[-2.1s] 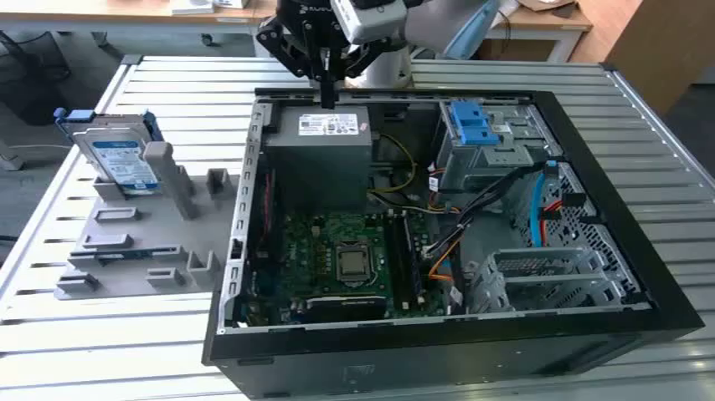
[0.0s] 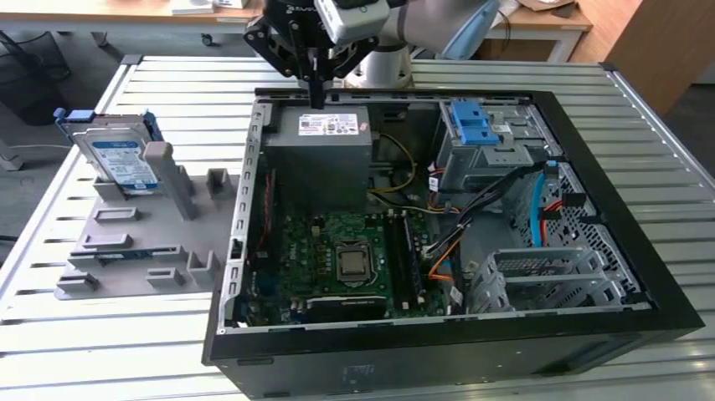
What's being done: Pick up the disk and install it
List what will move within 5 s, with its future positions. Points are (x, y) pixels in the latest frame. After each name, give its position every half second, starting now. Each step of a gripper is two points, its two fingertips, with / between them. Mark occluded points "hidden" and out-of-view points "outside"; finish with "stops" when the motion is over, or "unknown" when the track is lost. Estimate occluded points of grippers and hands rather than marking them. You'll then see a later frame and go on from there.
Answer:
gripper: (319, 105)/(318, 105) (313, 105)/(313, 105) (309, 105)/(308, 105) (304, 105)/(303, 105) (300, 106)/(299, 106) (295, 106)/(295, 106) (292, 106)/(291, 106) (288, 107)/(288, 107) (284, 107)/(284, 107) (281, 107)/(280, 107) (277, 108)/(277, 108)

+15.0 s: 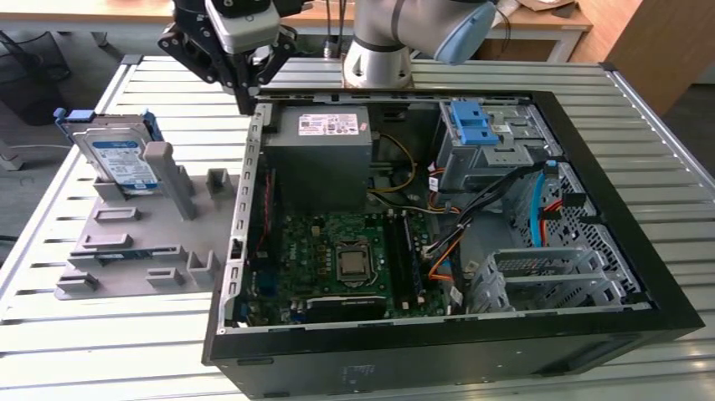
gripper: (250, 110)/(249, 110) (249, 111)/(248, 111) (248, 111)/(248, 111) (247, 112)/(247, 112) (245, 112)/(245, 112) (245, 112)/(244, 112) (244, 112)/(243, 112) (243, 112)/(242, 112) (243, 112)/(242, 112) (240, 112)/(239, 112) (234, 111)/(234, 111)

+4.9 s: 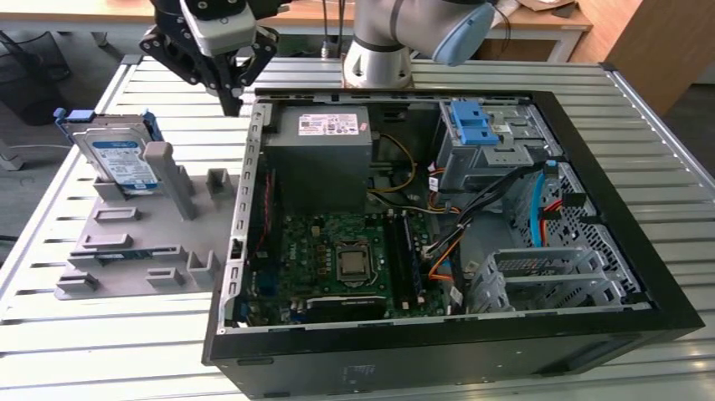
gripper: (235, 112)/(234, 112) (232, 109)/(231, 109) (228, 109)/(227, 109) (223, 109)/(223, 109) (221, 109)/(220, 109) (220, 109)/(219, 109) (219, 109)/(218, 109) stops

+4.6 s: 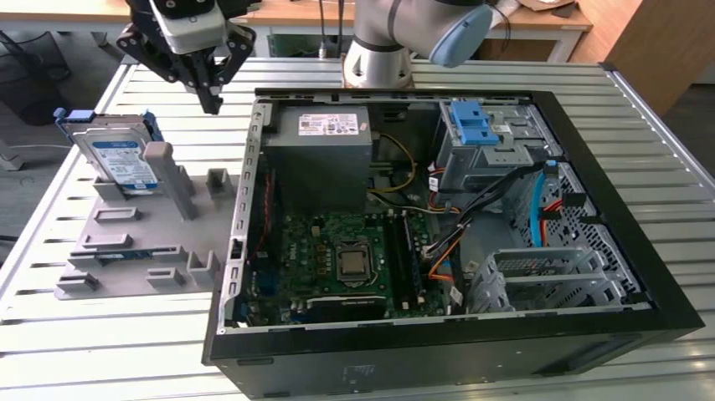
gripper: (215, 110)/(214, 110) (214, 110)/(213, 110) (207, 110)/(206, 110) (206, 110)/(205, 110) (205, 111)/(204, 111) (204, 111)/(203, 111) (201, 112)/(200, 112) (199, 113)/(199, 113) (198, 113)/(198, 113) (197, 111)/(196, 111) (191, 110)/(190, 110)

